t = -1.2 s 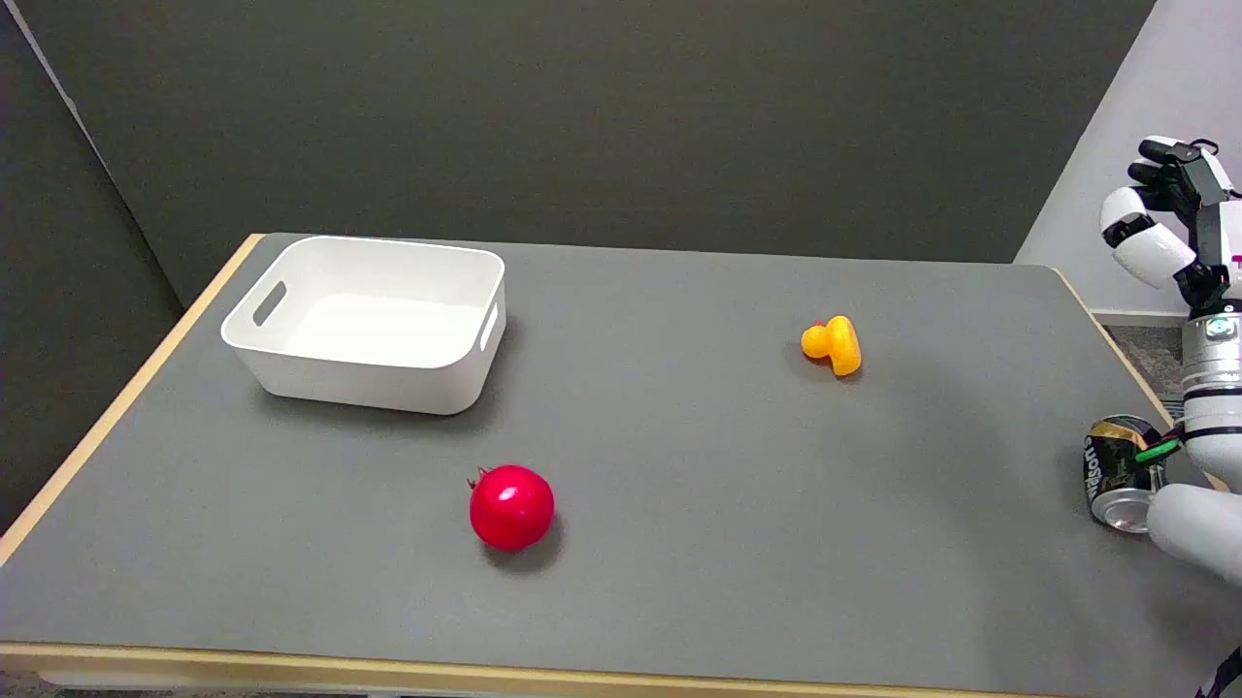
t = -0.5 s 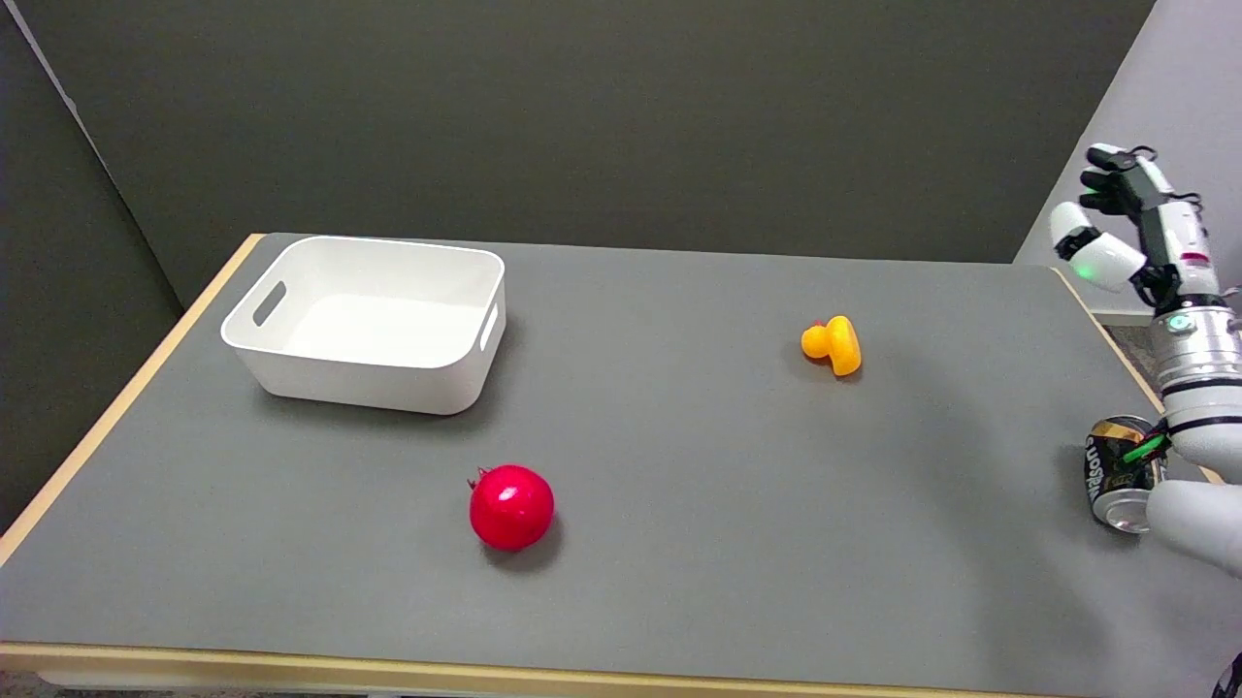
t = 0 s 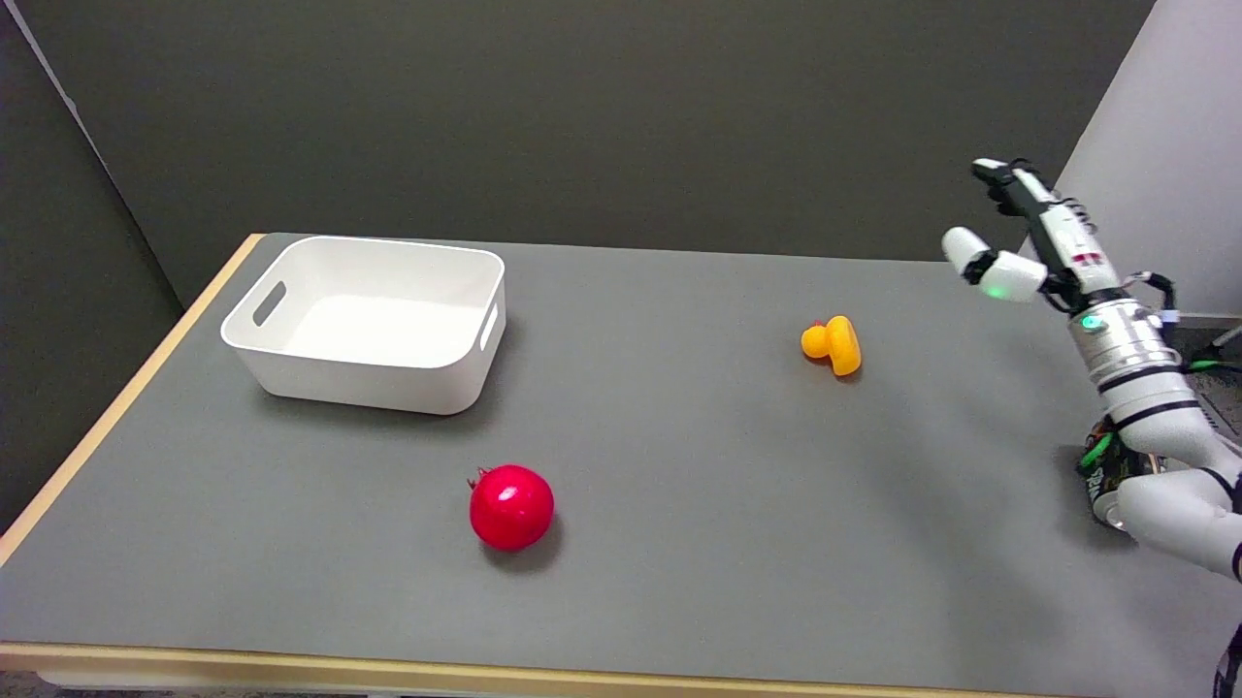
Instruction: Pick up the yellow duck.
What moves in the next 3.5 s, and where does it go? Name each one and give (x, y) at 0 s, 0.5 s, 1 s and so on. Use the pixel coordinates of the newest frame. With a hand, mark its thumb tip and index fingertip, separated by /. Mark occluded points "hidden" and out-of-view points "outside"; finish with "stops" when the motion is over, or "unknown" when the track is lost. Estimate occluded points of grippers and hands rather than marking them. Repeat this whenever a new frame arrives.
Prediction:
white five-fingered robot hand: (953, 237)/(976, 165) (884, 267)/(910, 196) (815, 298)/(844, 226) (795, 338)/(819, 267) (798, 353)/(819, 282) (803, 360)/(820, 293) (811, 365)/(823, 314) (808, 351)/(819, 308)

